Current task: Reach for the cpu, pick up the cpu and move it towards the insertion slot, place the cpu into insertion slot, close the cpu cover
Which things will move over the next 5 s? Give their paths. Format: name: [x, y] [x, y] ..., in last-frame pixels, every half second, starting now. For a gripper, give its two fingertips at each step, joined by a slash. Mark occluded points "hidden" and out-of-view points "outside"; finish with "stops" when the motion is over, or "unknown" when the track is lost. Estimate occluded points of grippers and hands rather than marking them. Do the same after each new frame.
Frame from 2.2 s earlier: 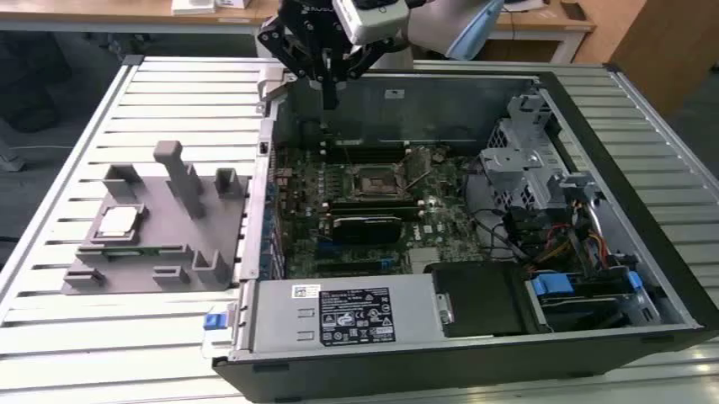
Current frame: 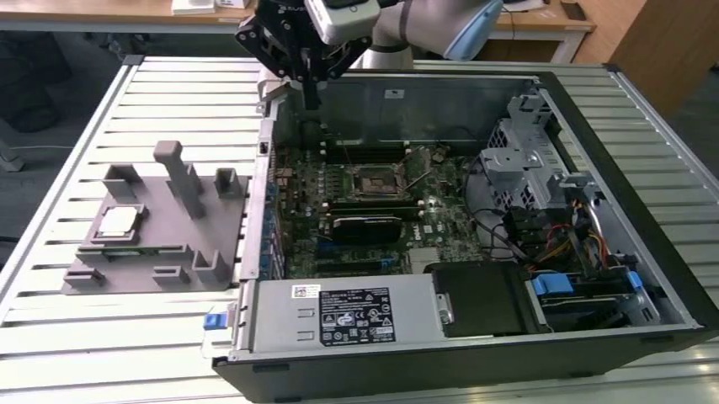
gripper: [313, 105]/[312, 105] [303, 105]/[302, 105] [291, 105]/[290, 105] [279, 104]/[279, 104] [269, 104]/[269, 104] [257, 104]/[256, 104] [244, 104]/[243, 104] [232, 104]/[231, 104] [221, 104]/[221, 104] [211, 104]/[210, 104] [200, 104]/[199, 104]

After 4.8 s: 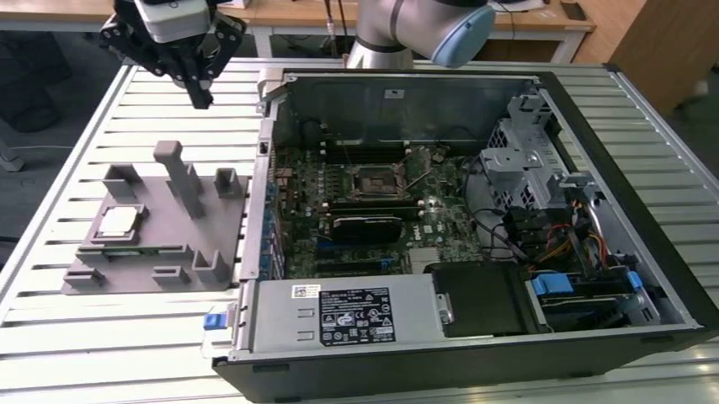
gripper: [204, 104]/[204, 104] [192, 105]/[192, 105] [179, 105]/[179, 105] [164, 105]/[163, 105] [149, 105]/[148, 105] [136, 106]/[135, 106] [124, 106]/[123, 106] [113, 106]/[112, 106] [102, 106]/[101, 106] [92, 106]/[91, 106] [78, 107]/[77, 107]

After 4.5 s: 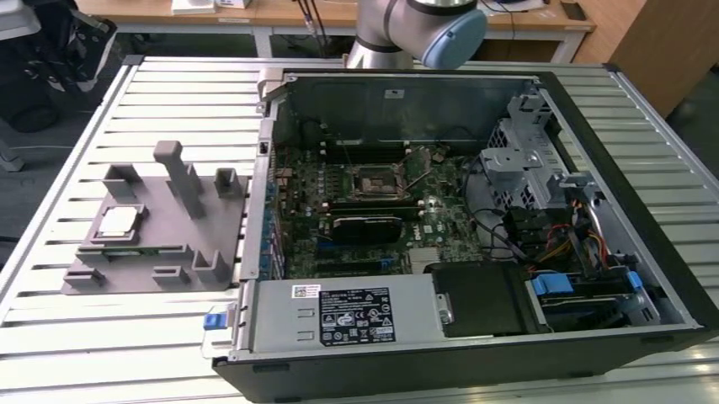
gripper: [92, 106]/[91, 106] [78, 107]/[77, 107] [63, 107]/[62, 107] [50, 107]/[50, 107] [50, 109]/[49, 109] [48, 112]/[48, 112] [50, 117]/[50, 117] [53, 122]/[52, 122] [55, 127]/[54, 127] [62, 131]/[52, 131] [73, 136]/[46, 136]

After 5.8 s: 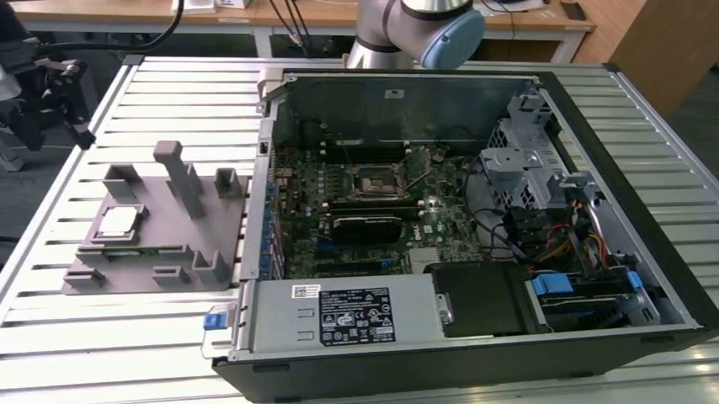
gripper: [86, 145]/[41, 145] [90, 151]/[46, 151] [96, 156]/[48, 156] [102, 160]/[48, 161] [105, 165]/[52, 166] [107, 169]/[54, 170] [110, 175]/[57, 176] [113, 179]/[61, 180] [115, 183]/[64, 184] [119, 187]/[68, 189] [121, 191]/[72, 192]

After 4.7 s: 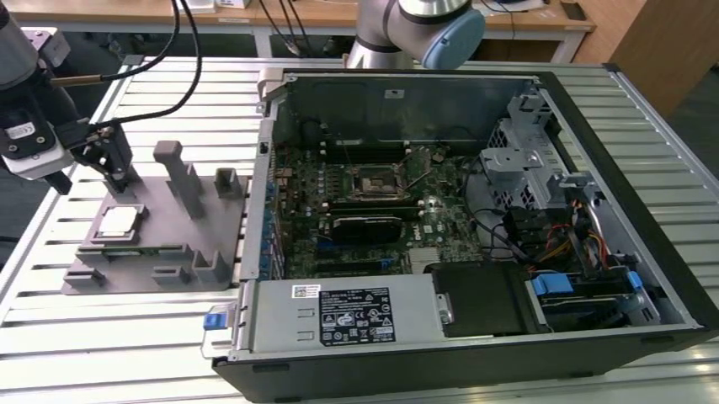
gripper: [120, 189]/[70, 190] [122, 192]/[73, 194] [125, 197]/[77, 198] [128, 201]/[80, 202] [130, 204]/[83, 206] [131, 206]/[84, 208] [132, 209]/[85, 210] [134, 212]/[88, 213] [135, 214]/[89, 216] stops

